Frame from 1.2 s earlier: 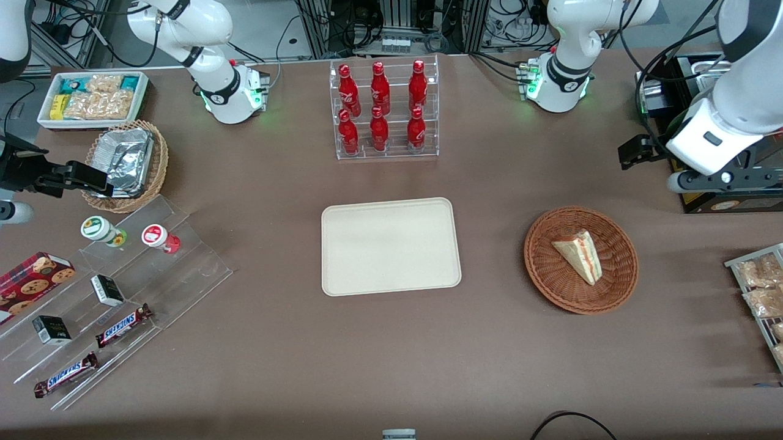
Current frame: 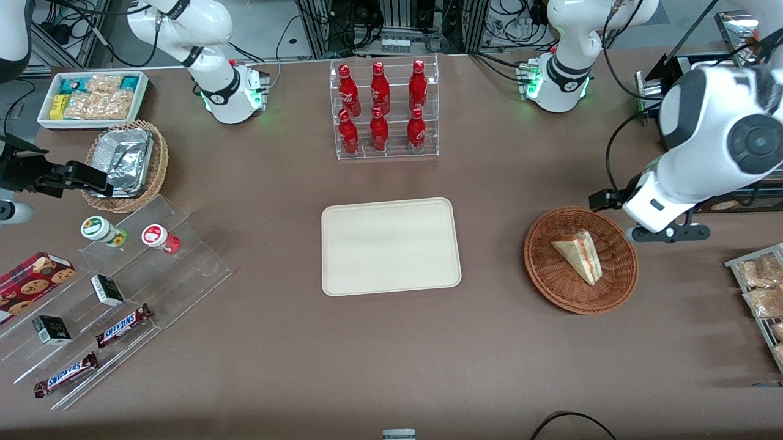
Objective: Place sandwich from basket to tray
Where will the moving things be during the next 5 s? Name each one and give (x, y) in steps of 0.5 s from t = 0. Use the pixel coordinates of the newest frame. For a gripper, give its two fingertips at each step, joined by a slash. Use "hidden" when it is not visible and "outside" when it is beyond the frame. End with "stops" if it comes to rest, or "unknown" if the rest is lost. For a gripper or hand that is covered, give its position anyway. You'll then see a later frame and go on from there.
triangular sandwich: (580, 255) (580, 255) (580, 255) (580, 255) (575, 251) (567, 245) (531, 241) (458, 239) (410, 244) (391, 249) (388, 248)
gripper: (595, 209)/(637, 207) (583, 232)/(619, 222) (578, 251)/(606, 232) (570, 256)/(596, 236) (570, 253)/(588, 239) (581, 237)/(589, 232) (534, 221)/(540, 219) (453, 216)/(459, 215) (402, 230)/(407, 229) (388, 236)/(393, 236) (376, 238)/(400, 236)

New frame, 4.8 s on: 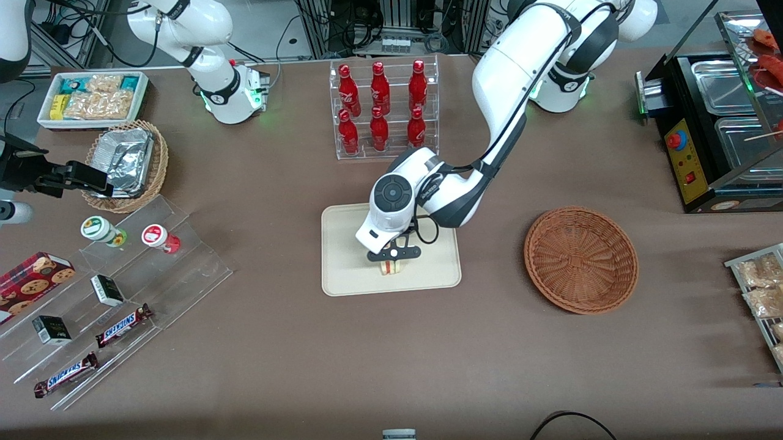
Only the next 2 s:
gripper: (383, 236)/(397, 235) (369, 239)/(403, 235) (386, 239)/(423, 233) (461, 251)/(501, 244) (527, 234)/(570, 231)

